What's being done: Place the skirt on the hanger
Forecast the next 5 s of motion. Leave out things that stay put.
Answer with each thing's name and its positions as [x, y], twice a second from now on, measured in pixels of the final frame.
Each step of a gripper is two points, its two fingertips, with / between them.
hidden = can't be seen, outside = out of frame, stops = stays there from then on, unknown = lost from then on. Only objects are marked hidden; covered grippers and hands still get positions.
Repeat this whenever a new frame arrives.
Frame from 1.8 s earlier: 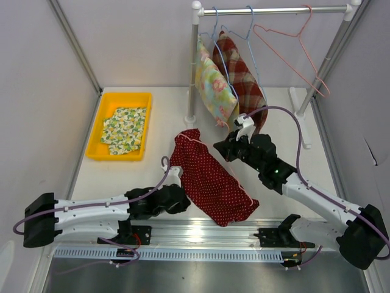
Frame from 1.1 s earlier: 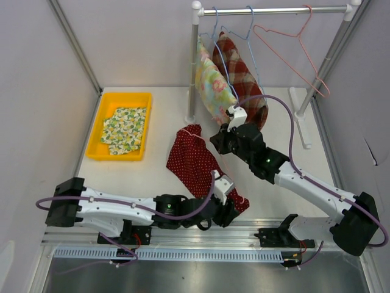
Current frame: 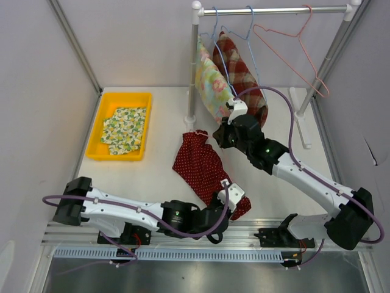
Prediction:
red polka-dot skirt: [207, 175] [208, 153] [202, 153] [196, 155] [194, 158] [197, 160] [196, 168] [193, 175] [191, 181] [190, 185] [189, 187]
pink wire hanger: [219, 156] [219, 138] [213, 136] [206, 141] [204, 143] [205, 144] [208, 149] [206, 157] [201, 163] [197, 169] [194, 170]
robot's left gripper: [235, 205]/[235, 205] [215, 208]/[223, 215] [202, 206]/[213, 211] [201, 199]/[213, 202] [203, 200]/[203, 200] [202, 209]/[202, 209] [193, 209]/[193, 209] [195, 202]/[195, 202] [192, 192]/[192, 192] [189, 187]/[189, 187] [196, 198]/[197, 198]
robot's right gripper: [215, 134]/[215, 134] [215, 114]/[215, 114] [211, 110]/[212, 110] [204, 116]/[205, 116] [202, 120]/[203, 120] [205, 118]/[206, 118] [206, 121]/[206, 121] [202, 130]/[202, 130] [195, 137]/[195, 137] [190, 143]/[190, 143] [187, 141]/[188, 141]

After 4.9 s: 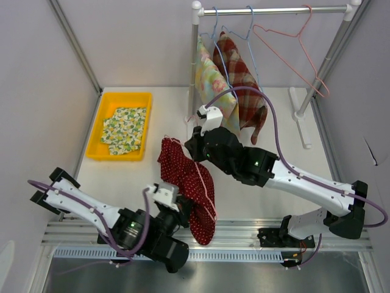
red polka-dot skirt: [190, 187] [189, 187] [198, 185] [209, 186] [216, 189] [222, 191] [224, 185] [226, 180] [229, 177] [230, 164] [233, 166]
pink wire hanger: [194, 171] [200, 163] [212, 153] [215, 151] [221, 155] [228, 158] [229, 150] [231, 142] [233, 136] [241, 134] [247, 134]
robot's left gripper: [192, 194]/[193, 194] [199, 199]/[199, 199] [202, 214]/[202, 214] [207, 222]/[211, 226] [180, 190]/[191, 195] [150, 161]/[170, 165] [160, 137]/[175, 142] [175, 136]/[187, 144] [185, 140]/[185, 140] [184, 150]/[184, 150] [182, 151]/[191, 159]
robot's right gripper: [187, 143]/[187, 143] [196, 136]/[196, 136] [211, 126]/[212, 126] [209, 124]/[209, 124] [215, 127]/[216, 126] [217, 136]/[217, 135] [221, 128]/[222, 128] [227, 114]/[227, 114] [228, 114]/[228, 113] [235, 109]/[236, 109] [245, 110]/[245, 109]

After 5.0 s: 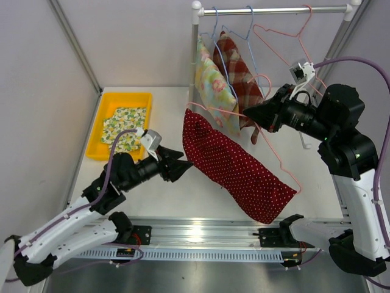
red polka-dot skirt: [233, 167] [235, 166] [233, 163] [235, 160] [238, 162] [246, 169] [265, 188] [276, 187] [283, 164] [276, 149] [278, 131]
pink wire hanger: [248, 134] [248, 135] [245, 135] [245, 132] [250, 133] [261, 140] [279, 159] [294, 157] [298, 134] [289, 109] [290, 95]
robot's left gripper: [184, 154]/[193, 162] [239, 190]/[252, 207] [253, 186]/[275, 206] [260, 193]/[268, 200] [264, 201]/[264, 201] [252, 206]/[264, 217] [222, 160]/[237, 168] [212, 146]/[226, 153] [204, 145]/[217, 153] [196, 147]/[208, 155] [198, 149]/[210, 156]
robot's right gripper: [245, 109]/[245, 109] [244, 110]/[244, 110] [235, 110]/[236, 110] [239, 106]/[240, 106] [244, 105]/[245, 105] [252, 107]/[253, 107] [274, 137]/[274, 137] [294, 134]/[295, 134] [306, 109]/[306, 109] [284, 86]/[285, 86] [291, 74]/[292, 74]

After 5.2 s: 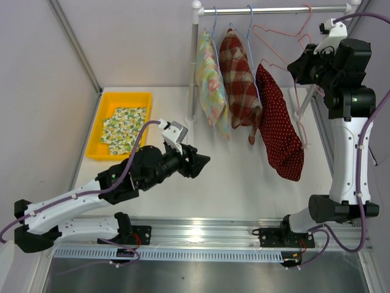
red polka-dot skirt: [279, 125] [272, 95] [264, 74] [260, 84] [273, 90] [263, 84] [264, 84] [267, 84] stops
pink wire hanger: [290, 90] [286, 63] [280, 45] [273, 56] [281, 63] [274, 56] [275, 56] stops
lemon-print skirt: [124, 130] [124, 130] [124, 130] [124, 130] [124, 130] [124, 130] [124, 130] [125, 130] [125, 131] [147, 126] [182, 157]
robot's left gripper: [197, 149]/[209, 157] [199, 148]/[211, 156] [199, 147]/[211, 154] [196, 145]/[209, 152] [180, 136]/[197, 142] [138, 124]/[156, 117] [117, 142]/[132, 130] [119, 146]/[130, 135] [123, 132]/[123, 132] [130, 91]/[130, 91] [180, 129]/[180, 129]
robot's right gripper: [290, 66]/[291, 66] [290, 35]/[291, 35] [279, 24]/[280, 24] [271, 34]/[275, 34] [271, 51]/[294, 54] [295, 81]/[318, 90] [267, 118]/[286, 122] [263, 124]/[282, 127] [261, 126]/[278, 128] [258, 125]/[275, 127] [256, 128]/[273, 128]

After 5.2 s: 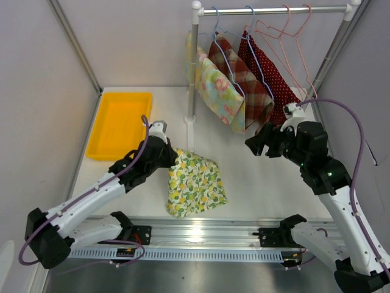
lemon-print skirt: [194, 183] [201, 190] [209, 198] [216, 204] [214, 202] [213, 201] [212, 200] [213, 200] [218, 198] stops
robot's left gripper: [176, 155]/[176, 155] [175, 174]/[178, 173] [190, 188]/[190, 188] [186, 199]/[197, 202] [173, 178]/[189, 179] [166, 176]/[182, 175] [168, 177]/[183, 176] [168, 175]/[183, 173] [178, 161]/[193, 158] [194, 151]/[207, 150] [199, 159]/[211, 159]
robot's right gripper: [246, 141]/[262, 140] [226, 189]/[242, 187] [220, 184]/[235, 183] [205, 167]/[219, 165] [201, 166]/[214, 163] [204, 158]/[218, 156] [204, 160]/[214, 158] [218, 164]/[218, 164] [230, 150]/[230, 150] [235, 162]/[235, 162] [240, 167]/[240, 167]

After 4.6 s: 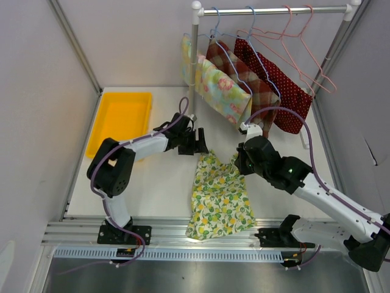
lemon-print skirt: [221, 198] [221, 199] [224, 184] [220, 164] [216, 159] [214, 142] [214, 154] [213, 163] [213, 163] stops
robot's left gripper: [194, 154]/[208, 153] [201, 159]/[210, 158] [202, 153]/[202, 153] [178, 125]/[178, 125] [169, 135]/[169, 135] [181, 92]/[181, 92] [173, 156]/[181, 157] [168, 169]/[177, 168] [190, 165]/[201, 167] [184, 177]/[195, 181] [190, 189]/[195, 190]
robot's right gripper: [237, 162]/[237, 162] [240, 167]/[240, 167] [247, 162]/[247, 162] [258, 140]/[258, 140] [259, 135]/[259, 135] [264, 105]/[264, 105] [256, 152]/[265, 153] [251, 167]/[264, 173] [232, 185]/[244, 187] [244, 191]/[244, 191] [246, 194]/[246, 194]

